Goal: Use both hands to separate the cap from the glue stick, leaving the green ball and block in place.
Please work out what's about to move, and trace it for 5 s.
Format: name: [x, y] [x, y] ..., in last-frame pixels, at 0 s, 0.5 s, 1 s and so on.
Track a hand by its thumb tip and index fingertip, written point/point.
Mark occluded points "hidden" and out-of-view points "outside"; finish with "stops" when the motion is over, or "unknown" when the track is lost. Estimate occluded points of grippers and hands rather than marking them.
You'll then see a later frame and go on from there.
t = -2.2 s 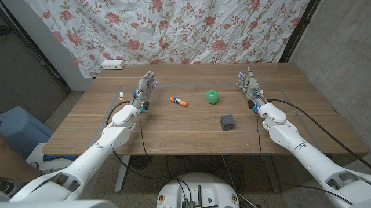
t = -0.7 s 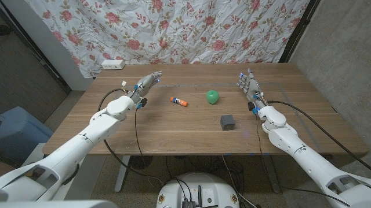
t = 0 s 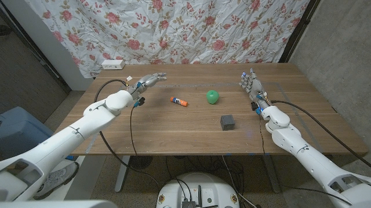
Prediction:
left robot hand: [166, 79]/[166, 74] [167, 82]/[168, 76] [168, 85]/[170, 78] [168, 88]/[171, 80] [170, 93]/[174, 83] [172, 96]/[177, 86] [173, 99]/[179, 88] [175, 103]/[180, 90] [177, 105]/[182, 94] [178, 106]/[184, 96] [179, 107]/[184, 98]

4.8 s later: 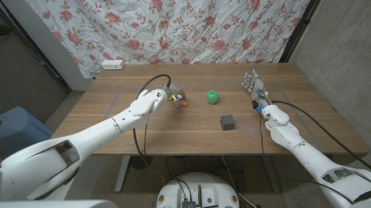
orange glue stick: [178, 101] [178, 101] [178, 101] [178, 101] [177, 102] [176, 102] [175, 101] [175, 99] [175, 96] [176, 94] [179, 90]
orange glue stick cap: [184, 103] [184, 103] [184, 103] [184, 103] [184, 104] [182, 104] [182, 104] [182, 101] [182, 98] [183, 94] [187, 90]
left robot hand: [179, 107]/[184, 98] [179, 107]/[184, 99] [178, 107]/[183, 99] [178, 106]/[183, 99] [177, 106]/[182, 100] [176, 107]/[180, 100] [177, 106]/[180, 100] [177, 104]/[180, 98] [177, 102]/[180, 95] [179, 98]/[181, 91] [182, 93]/[184, 87]
right robot hand: [254, 69]/[246, 75] [254, 69]/[246, 75] [254, 69]/[247, 75] [255, 69]/[247, 74] [255, 69]/[248, 73] [255, 68]/[248, 73] [254, 68]/[247, 73] [253, 68]/[245, 73] [249, 68]/[242, 72] [245, 66]/[239, 69] [240, 67]/[237, 65]

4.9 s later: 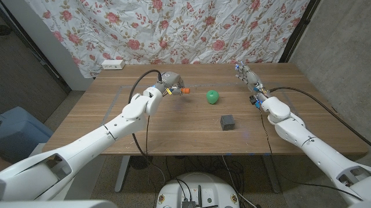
orange glue stick: [179, 91] [183, 87] [185, 84] [188, 84] [191, 84] [194, 84] [198, 85] [201, 85] [204, 85] stops
orange glue stick cap: [186, 91] [190, 86] [193, 81] [195, 81] [198, 81] [200, 80] [204, 80] [207, 81] [209, 80] stops
left robot hand: [181, 94]/[183, 88] [185, 90]/[187, 83] [188, 86]/[188, 80] [191, 86]/[191, 80] [194, 86]/[193, 80] [197, 86]/[195, 80] [201, 86]/[199, 80] [204, 87]/[202, 80] [206, 86]/[205, 80] stops
right robot hand: [241, 66]/[237, 66] [236, 73]/[234, 64] [233, 72]/[229, 64] [227, 73]/[225, 64] [221, 74]/[220, 64] [215, 76]/[216, 64] [214, 80]/[214, 65] [215, 82]/[212, 67] [216, 83]/[211, 68] stops

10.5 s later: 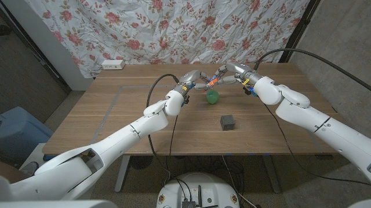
orange glue stick: [209, 86] [209, 86] [208, 86] [208, 86] [208, 86] [208, 86] [206, 87] [202, 88] [199, 90] [196, 92] [193, 95]
orange glue stick cap: [214, 81] [214, 81] [215, 80] [215, 79] [216, 79] [217, 79] [219, 78] [221, 79] [223, 81] [225, 84] [228, 86]
left robot hand: [212, 87]/[210, 81] [212, 87]/[210, 81] [211, 87]/[209, 81] [210, 87]/[209, 82] [210, 87]/[209, 82] [209, 88]/[208, 83] [208, 88]/[206, 83] [205, 90]/[202, 84] [201, 92]/[199, 86] [199, 95]/[196, 88] [195, 98]/[194, 91]
right robot hand: [216, 84]/[213, 78] [216, 84]/[213, 78] [216, 83]/[214, 77] [217, 82]/[214, 76] [217, 81]/[215, 76] [218, 81]/[216, 76] [220, 80]/[218, 75] [222, 81]/[220, 76] [225, 84]/[222, 79] [227, 86]/[224, 81] [230, 88]/[227, 83]

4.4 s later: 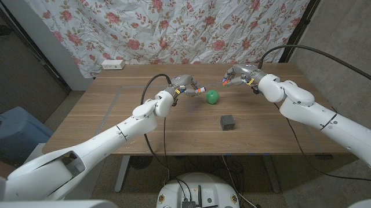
orange glue stick: [197, 92] [193, 94] [190, 96] [188, 98] [186, 99] [184, 101] [184, 101] [184, 102] [184, 102] [183, 104] [183, 106]
orange glue stick cap: [225, 83] [227, 86] [230, 88] [233, 91] [234, 94] [236, 97] [237, 99] stops
left robot hand: [199, 94]/[197, 88] [196, 97]/[194, 91] [192, 100]/[191, 93] [189, 102]/[189, 95] [187, 103]/[188, 96] [186, 105]/[187, 98] [185, 106]/[186, 98] [185, 106]/[186, 99] [185, 107]/[186, 100] [185, 109]/[186, 101] [184, 111]/[185, 102]
right robot hand: [227, 86]/[224, 80] [229, 88]/[226, 83] [232, 91]/[229, 86] [233, 93]/[231, 89] [235, 96]/[232, 92] [236, 100]/[234, 95] [237, 102]/[235, 96] stops

